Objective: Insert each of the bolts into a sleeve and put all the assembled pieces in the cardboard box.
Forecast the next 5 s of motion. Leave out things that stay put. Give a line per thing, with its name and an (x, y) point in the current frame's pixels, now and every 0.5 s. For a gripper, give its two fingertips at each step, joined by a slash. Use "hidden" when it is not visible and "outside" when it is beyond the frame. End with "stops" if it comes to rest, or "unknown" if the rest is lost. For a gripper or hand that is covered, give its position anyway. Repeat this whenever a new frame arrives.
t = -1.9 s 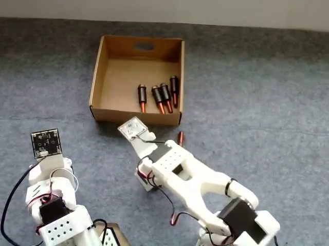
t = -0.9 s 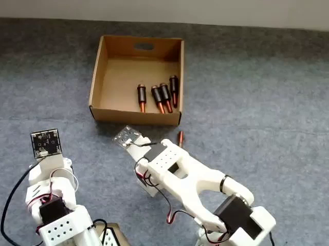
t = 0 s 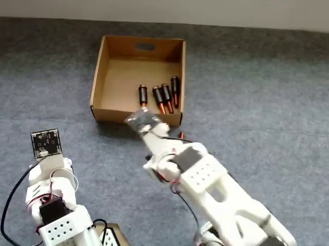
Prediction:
copper-coloured bolt: (180, 149) (180, 149) (180, 149) (180, 149) (179, 150) (172, 152) (165, 155) (159, 157) (154, 156) (150, 156) (146, 154)
black sleeve: hidden (221, 133) (230, 139) (233, 141) stops
left gripper: (61, 183)/(65, 182) (63, 181)/(67, 180) (76, 165)/(81, 166) (105, 146)/(113, 150) (135, 141)/(150, 150) (140, 146)/(154, 155) (145, 152)/(158, 161) (148, 156)/(160, 165) (143, 154)/(153, 165) (137, 152)/(147, 165) (133, 150)/(141, 164)
right gripper: (167, 167)/(175, 161) (202, 144)/(211, 143) (225, 140)/(235, 143) (227, 141)/(238, 146) (227, 142)/(237, 146) stops

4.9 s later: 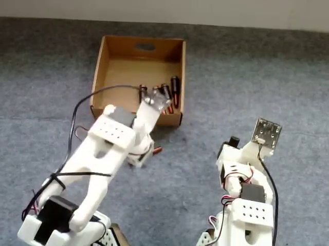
copper-coloured bolt: (146, 155) (144, 150) (143, 143) (149, 142) (149, 141) (149, 139) (149, 138) stops
left gripper: (133, 151)/(142, 165) (134, 145)/(139, 160) (131, 136)/(133, 151) (139, 135)/(142, 149) (141, 134)/(143, 147) (142, 134)/(146, 143) (143, 137)/(154, 133) stops

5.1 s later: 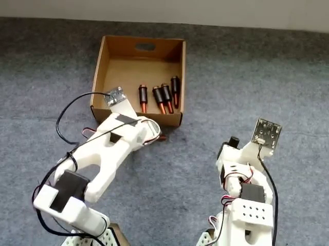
copper-coloured bolt: (151, 137) (141, 142) (131, 160) (131, 164) (131, 167) (131, 167) (131, 167) (132, 167) (130, 158) (126, 137) (132, 117)
black sleeve: (232, 144) (232, 145) (232, 145) (232, 145) (232, 146) (232, 146) (232, 146) (232, 146) (232, 146) (214, 135) (194, 124)
left gripper: (141, 139)/(154, 133) (135, 140)/(148, 136) (126, 154)/(141, 154) (127, 157)/(141, 159) (128, 159)/(142, 163) (128, 159)/(142, 163) (129, 158)/(142, 163) (132, 158)/(141, 161) (130, 149)/(136, 151) (122, 131)/(131, 132) (127, 115)/(139, 116)
right gripper: (226, 144)/(237, 148) (226, 145)/(237, 149) (226, 145)/(237, 149) (226, 145)/(237, 149) (226, 146)/(236, 150) (226, 146)/(236, 150) (226, 146)/(236, 150) (226, 146)/(236, 150) (226, 146)/(236, 150) (207, 136)/(219, 137) (187, 124)/(200, 122)

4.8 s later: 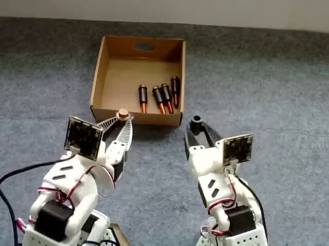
copper-coloured bolt: (123, 120) (146, 112) (170, 104) (178, 101) (188, 99) (190, 99) (190, 99) (193, 99) (196, 101) (189, 108) (187, 114)
black sleeve: (196, 125) (190, 123) (185, 121) (190, 116) (192, 115) (192, 115) (192, 115) (193, 116) (194, 116) (190, 116) (188, 117)
left gripper: (118, 119)/(129, 119) (142, 108)/(154, 110) (165, 98)/(179, 100) (173, 95)/(187, 98) (183, 93)/(195, 96) (185, 92)/(197, 96) (185, 92)/(197, 96) (190, 93)/(202, 96) (194, 95)/(205, 98) (186, 103)/(197, 106) (182, 109)/(193, 113)
right gripper: (189, 125)/(202, 124) (184, 123)/(196, 120) (178, 121)/(189, 117) (184, 117)/(196, 114) (186, 116)/(198, 114) (186, 116)/(198, 114) (186, 116)/(198, 114) (187, 116)/(200, 114) (187, 116)/(200, 114) (184, 117)/(196, 114) (182, 118)/(194, 114)

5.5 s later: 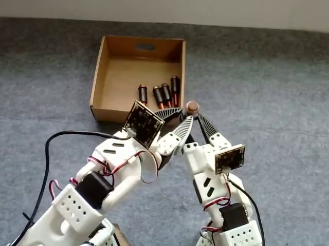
copper-coloured bolt: (191, 115) (191, 120) (191, 126) (188, 99) (172, 84) (143, 87) (121, 95) (123, 97) (128, 92) (132, 92) (135, 93)
black sleeve: (191, 117) (191, 118) (191, 125) (188, 97) (171, 81) (142, 83) (120, 92) (122, 94) (128, 89) (132, 91) (135, 92)
left gripper: (182, 110)/(192, 116) (180, 113)/(191, 119) (89, 121)/(105, 117) (87, 157)/(96, 156) (86, 177)/(91, 177) (83, 178)/(88, 178) (77, 179)/(82, 179) stops
right gripper: (185, 117)/(197, 114) (185, 117)/(197, 114) (183, 122)/(198, 120) (178, 95)/(193, 94) (163, 81)/(177, 80) (136, 86)/(148, 84) (115, 95)/(126, 93) (117, 96)/(127, 94) (122, 91)/(133, 89) (126, 93)/(137, 91) (133, 92)/(144, 91)

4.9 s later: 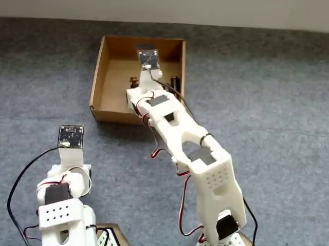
left gripper: (77, 179)/(82, 179) (77, 179)/(82, 179) (77, 179)/(82, 179) (77, 178)/(82, 178) (77, 178)/(82, 178) (77, 178)/(82, 178) (78, 178)/(83, 178) (81, 178)/(85, 178) (83, 178)/(88, 178) (85, 180)/(90, 181) (87, 186)/(92, 186)
right gripper: (130, 94)/(141, 92) (149, 86)/(158, 85) (169, 79)/(176, 78) (188, 72)/(193, 71) (194, 102)/(198, 101) (193, 130)/(197, 129) (190, 147)/(194, 146) (191, 159)/(195, 158) (193, 171)/(197, 169) (195, 178)/(199, 176) (198, 177)/(203, 176)

